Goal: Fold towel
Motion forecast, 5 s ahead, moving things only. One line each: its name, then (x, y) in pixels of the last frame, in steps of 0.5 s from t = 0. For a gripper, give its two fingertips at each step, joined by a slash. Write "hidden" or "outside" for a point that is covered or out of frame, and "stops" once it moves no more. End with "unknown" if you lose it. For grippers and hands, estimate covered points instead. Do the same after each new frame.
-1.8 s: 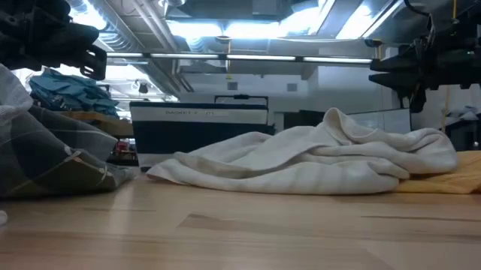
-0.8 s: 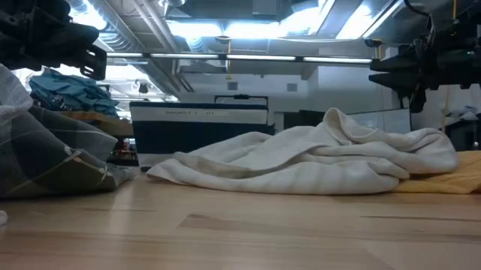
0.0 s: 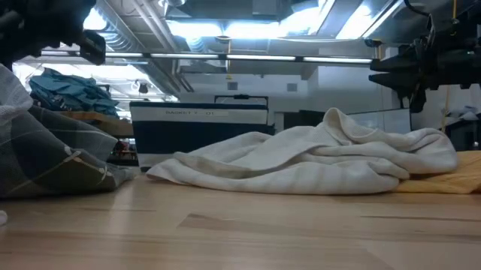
left gripper: (95, 2)/(63, 26) (101, 1)/(64, 19) (117, 2)/(74, 15) outside (101, 21)/(81, 9) (70, 72)/(79, 57) (72, 107)/(87, 92) (94, 131)/(102, 120) (115, 151)/(116, 144) (124, 160)/(124, 152) (123, 175)/(122, 167)

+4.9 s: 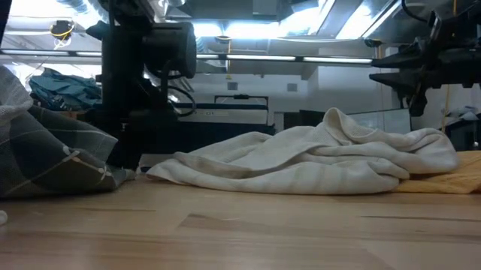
gray checked towel: (51, 149) (51, 149) (54, 146) (67, 138) (80, 130) (78, 137) (79, 137) (79, 137) (79, 135) (82, 125) (98, 113)
cream towel: (316, 159) (316, 159) (316, 159) (316, 159) (316, 159) (318, 161) (338, 159) (356, 155) stops
yellow towel: (451, 175) (451, 175) (451, 175) (451, 175) (451, 175) (452, 174) (454, 171) (445, 167) (438, 167) stops
left gripper: (125, 175)/(123, 167) (113, 173)/(116, 170) (141, 157)/(143, 154) (170, 116)/(173, 113) (200, 75)/(203, 72) (177, 84)/(180, 81) (175, 85)/(178, 82) (176, 85)/(179, 82) (179, 81)/(182, 78) (192, 64)/(195, 61) outside
right gripper: (371, 65)/(368, 76) (371, 63)/(369, 75) (371, 62)/(369, 73) (349, 51)/(347, 65) (327, 40)/(325, 58) (314, 145)/(337, 143) (347, 166)/(361, 164) (348, 165)/(363, 164) (336, 152)/(350, 151) (315, 98)/(310, 92) (305, 65)/(299, 57)

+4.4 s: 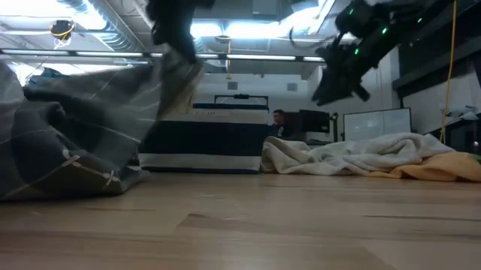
gray checked towel: (78, 127) (95, 115) (112, 103) (126, 94) (129, 95) (131, 96) (132, 97) (126, 94) (125, 96) (131, 99) (126, 96)
right gripper: (317, 105)/(312, 99) (307, 72)/(301, 64) (297, 38)/(291, 28) (289, 11)/(282, 0) (285, 9)/(280, 0) (282, 7)/(278, 0) (280, 5)/(277, 0) (281, 2)/(277, 0) (272, 32)/(274, 16) (278, 24)/(277, 10) (271, 27)/(272, 23)

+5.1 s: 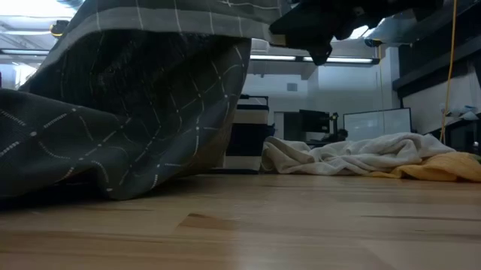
gray checked towel: (125, 95) (149, 109) (174, 122) (301, 101) (280, 79) (212, 74) (228, 71) (228, 74) (209, 78) (196, 80) (201, 82)

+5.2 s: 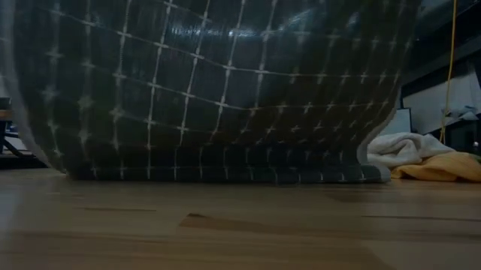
gray checked towel: (205, 83) (218, 101) (230, 120) (240, 135) (240, 135) (241, 135) (244, 135) (243, 135) (242, 135) (240, 134) (240, 126)

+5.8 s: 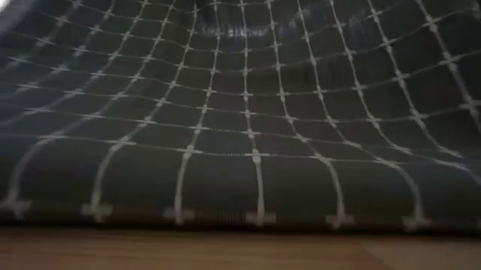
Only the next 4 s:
gray checked towel: (240, 115) (250, 109) (242, 108) (241, 110) (261, 124) (290, 147) stops
left gripper: outside outside outside outside outside outside (96, 8)/(99, 0) (95, 70)/(107, 45) (117, 116)/(136, 92)

